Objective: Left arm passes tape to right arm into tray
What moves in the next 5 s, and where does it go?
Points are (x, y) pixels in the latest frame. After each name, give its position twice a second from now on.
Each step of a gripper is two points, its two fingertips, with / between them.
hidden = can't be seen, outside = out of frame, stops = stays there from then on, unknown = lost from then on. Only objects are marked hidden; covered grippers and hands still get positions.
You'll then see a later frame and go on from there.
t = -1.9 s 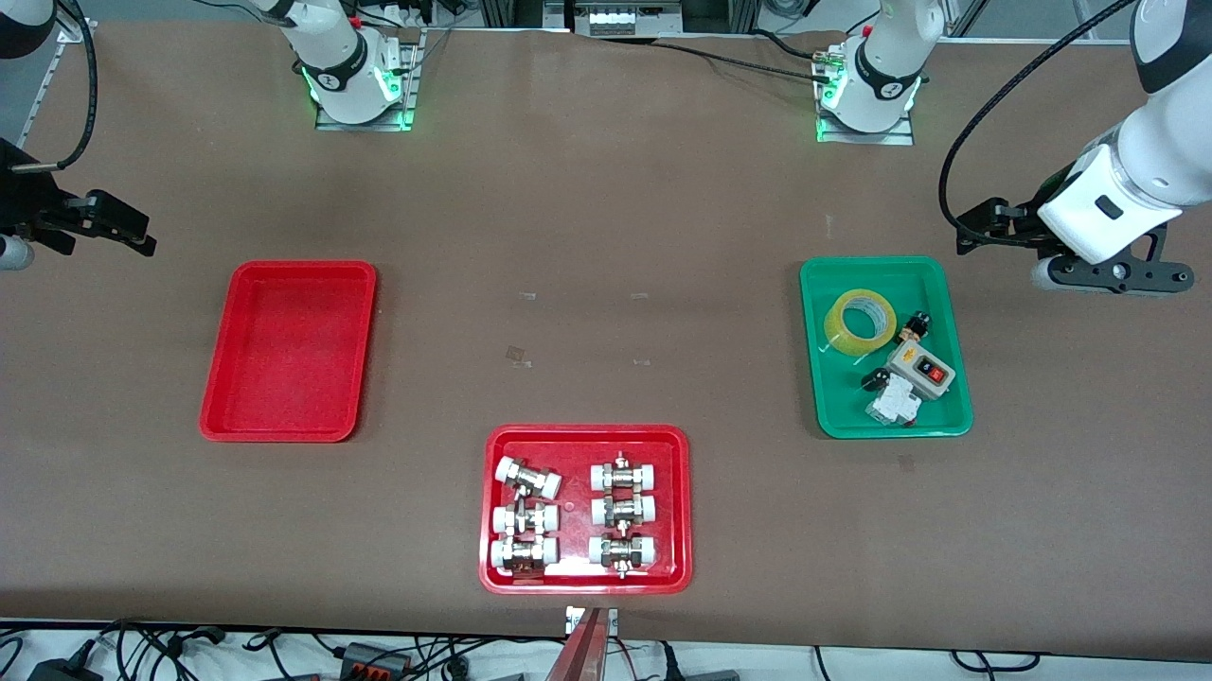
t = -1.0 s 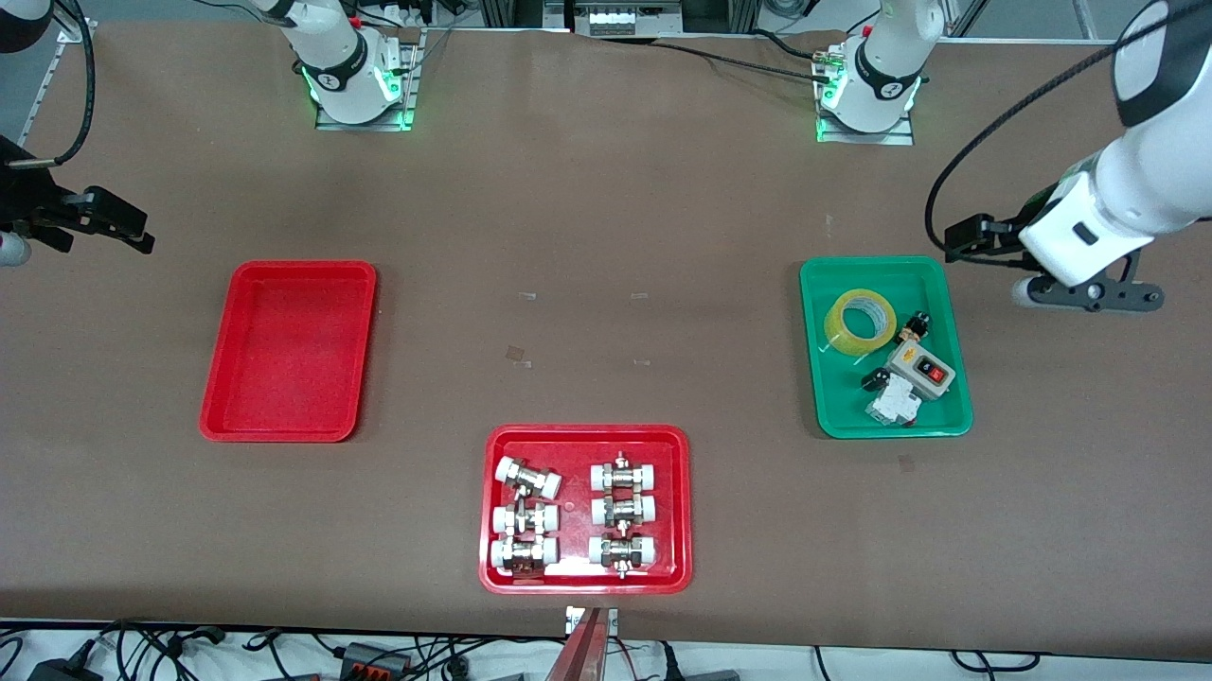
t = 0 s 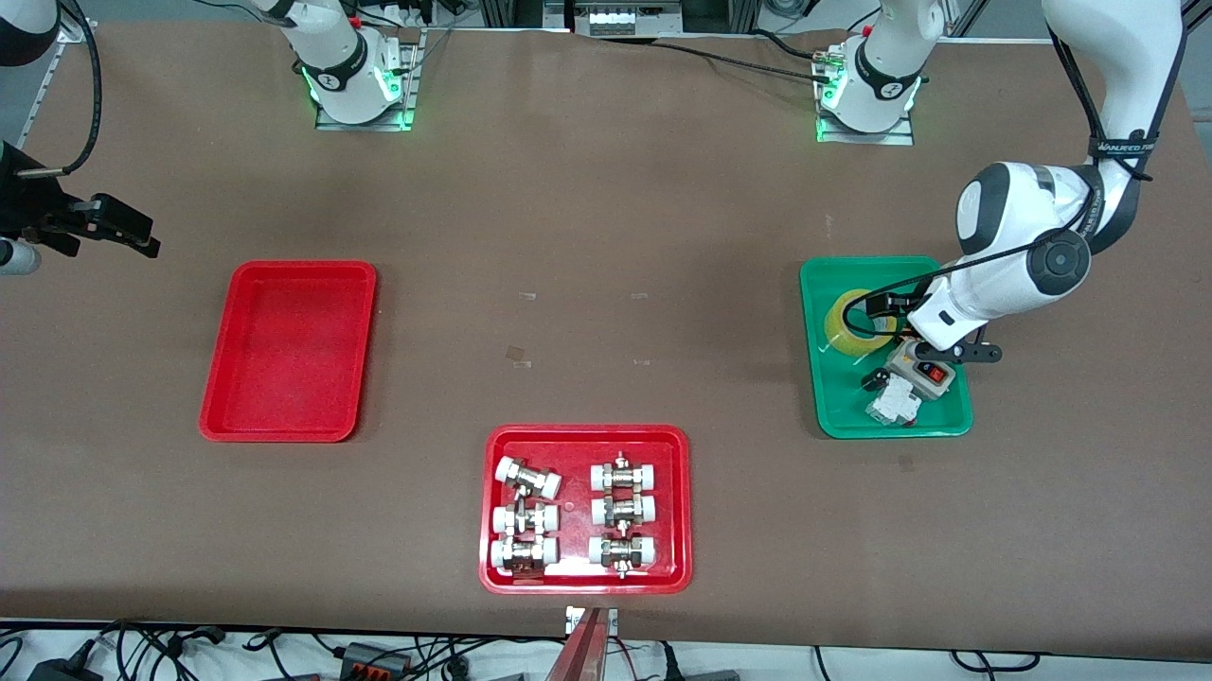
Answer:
yellow tape roll: (860, 322) (860, 322) (860, 322) (859, 322) (853, 323) (848, 317) (845, 314) (772, 290) (677, 289) (581, 302) (516, 309)
robot's left gripper: (871, 314)/(922, 316) (873, 310)/(921, 308) (864, 313)/(910, 307) (861, 315)/(900, 305) (861, 311)/(878, 306) (866, 308)/(876, 305) (870, 307)/(883, 305) (800, 287)/(815, 288) (709, 285)/(723, 287) (586, 299)/(599, 297) (525, 301)/(536, 298)
robot's right gripper: (79, 249)/(152, 251) (80, 250)/(153, 252) (80, 251)/(153, 252) (80, 251)/(154, 252) (79, 251)/(152, 253) (78, 252)/(151, 254) (75, 252)/(149, 254) (79, 252)/(152, 253) (172, 279)/(239, 274) (256, 299)/(311, 289) (361, 319)/(399, 298)

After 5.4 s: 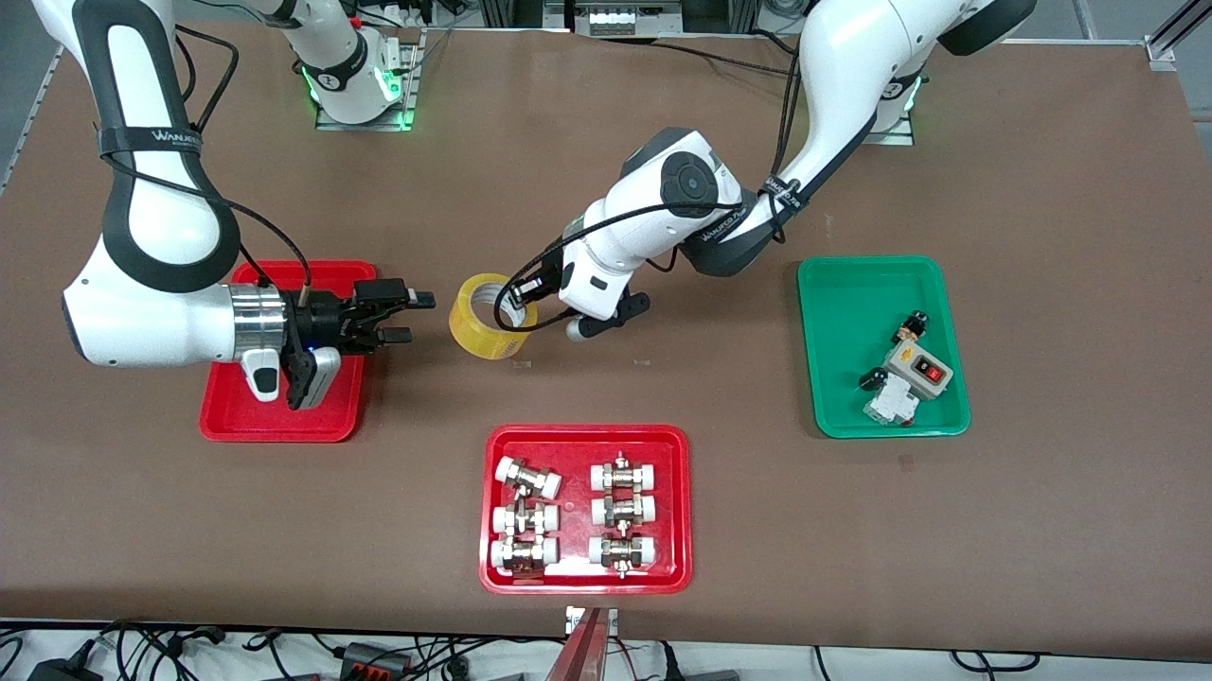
yellow tape roll: (492, 316) (488, 318) (480, 325) (479, 327) (480, 328) (483, 331) (485, 337) (434, 355) (348, 378) (285, 364) (298, 347)
robot's left gripper: (512, 303)/(523, 299) (507, 304)/(517, 300) (499, 310)/(509, 305) (498, 313)/(508, 308) (498, 314)/(508, 308) (500, 332)/(525, 316) (534, 339)/(582, 318) (683, 309)/(743, 302) (873, 279)/(939, 276) (946, 269)/(1015, 263) (926, 256)/(997, 251)
robot's right gripper: (410, 333)/(432, 301) (428, 342)/(444, 306) (442, 345)/(458, 307) (448, 343)/(462, 310) (454, 337)/(464, 315) (455, 339)/(464, 317) (457, 342)/(468, 320) (429, 357)/(441, 336) (311, 384)/(324, 371) (258, 361)/(264, 356) (278, 344)/(281, 341)

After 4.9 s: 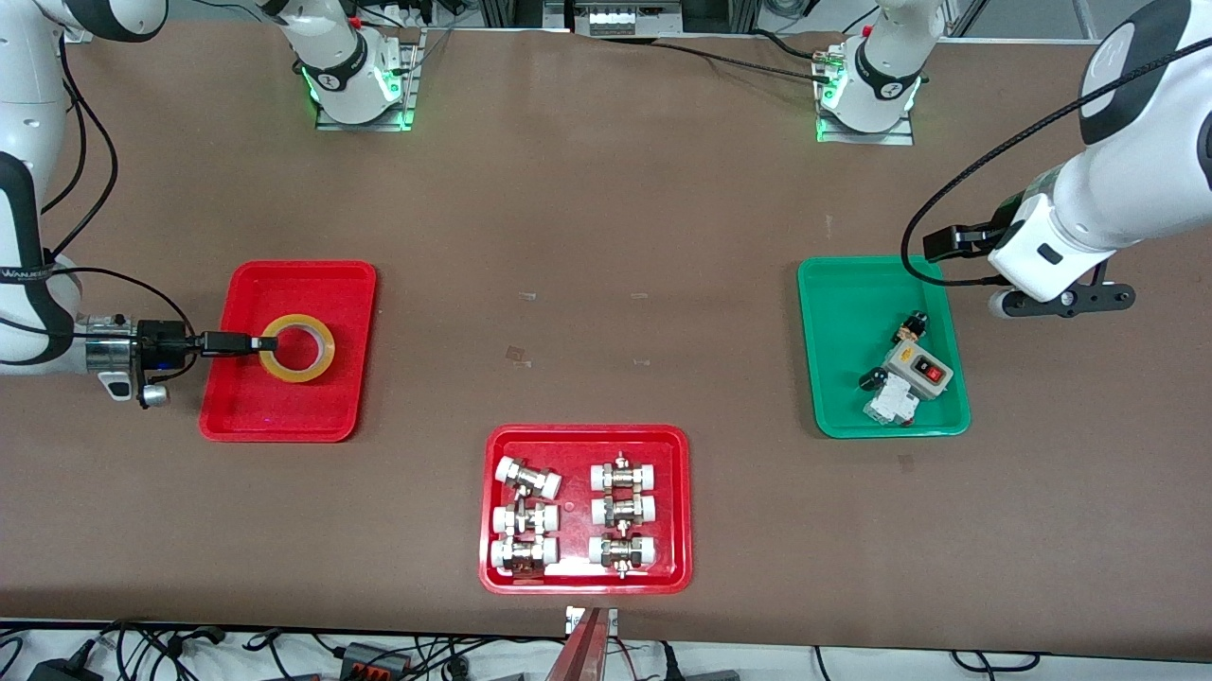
robot's left gripper: (931, 255)/(1001, 250) (935, 252)/(1006, 243) (977, 250)/(1050, 238) (985, 248)/(1056, 235) (985, 250)/(1056, 236) (984, 247)/(1055, 234) stops
robot's right gripper: (274, 346)/(278, 343) (279, 341)/(281, 338) (275, 344)/(283, 339) (254, 357)/(280, 345) (183, 355)/(228, 346) (124, 333)/(187, 333) (88, 339)/(161, 343) (56, 338)/(132, 344) (84, 293)/(156, 298) (76, 260)/(151, 262) (79, 255)/(153, 257)

